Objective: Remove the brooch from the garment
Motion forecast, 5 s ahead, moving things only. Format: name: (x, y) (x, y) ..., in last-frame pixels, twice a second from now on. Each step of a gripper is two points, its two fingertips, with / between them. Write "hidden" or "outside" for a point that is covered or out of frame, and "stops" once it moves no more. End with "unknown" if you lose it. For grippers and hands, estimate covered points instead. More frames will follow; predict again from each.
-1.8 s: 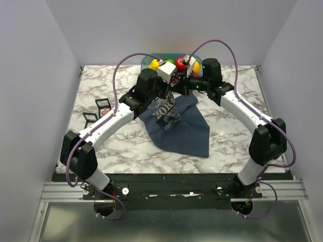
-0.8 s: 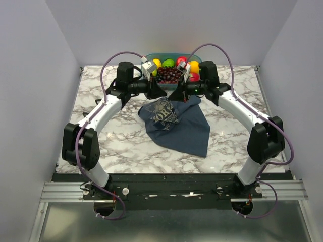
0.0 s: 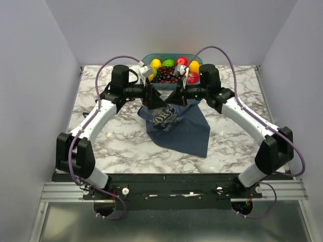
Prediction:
blue printed T-shirt: (178, 127) (177, 129) (180, 127) (176, 126) (177, 126) (175, 127) (164, 135) stops
small round brooch: hidden hidden hidden hidden hidden hidden (167, 80) (161, 90) stops
robot's left gripper: (162, 96)/(167, 104) (147, 97)/(155, 102) (162, 98)/(167, 103) (152, 95)/(159, 101) (155, 97)/(164, 103) (161, 105)/(161, 105) (149, 97)/(155, 106) (154, 83)/(160, 92) (156, 87)/(161, 95) (159, 89)/(162, 96) (160, 88)/(164, 98)
robot's right gripper: (165, 100)/(165, 100) (162, 96)/(162, 96) (159, 88)/(159, 88) (161, 86)/(161, 86) (161, 84)/(161, 84) (161, 82)/(161, 82) (168, 82)/(168, 82) (163, 93)/(163, 93) stops

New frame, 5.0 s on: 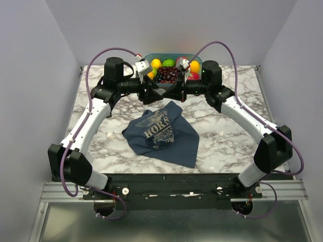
small round brooch: (160, 92) (161, 92) (161, 91) (161, 92) (162, 92) (164, 90) (165, 86) (166, 83) (159, 88) (158, 90) hidden
robot's left gripper: (160, 88)/(164, 98) (160, 91)/(162, 98) (163, 92)/(164, 96) (161, 93)/(163, 101) (162, 93)/(164, 97) (163, 92)/(164, 93) (165, 89)/(165, 89) (167, 86)/(167, 86) (156, 91)/(159, 95) (156, 88)/(158, 91) (152, 95)/(152, 95)
robot's right gripper: (162, 95)/(162, 95) (162, 94)/(162, 94) (162, 95)/(162, 95) (163, 94)/(163, 94) (163, 95)/(163, 95) (164, 93)/(164, 93) (165, 90)/(165, 90) (166, 86)/(166, 86) (160, 91)/(160, 91) (158, 93)/(158, 93) (160, 99)/(161, 93)

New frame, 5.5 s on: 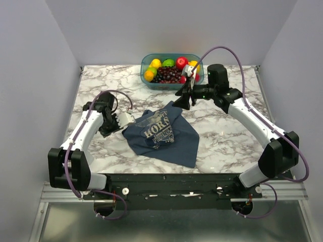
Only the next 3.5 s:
robot's left gripper: (109, 135)/(109, 135) (88, 128)/(88, 128) (89, 124)/(89, 124) (90, 123)/(90, 123) (91, 125)/(95, 127) (96, 127)/(102, 129) (98, 124)/(111, 130) (111, 119)/(123, 125)
robot's right gripper: (173, 104)/(176, 94) (173, 104)/(176, 95) (173, 103)/(176, 94) (173, 103)/(176, 94) (173, 104)/(176, 95) (173, 104)/(176, 96) (172, 104)/(176, 96) (174, 96)/(183, 87)

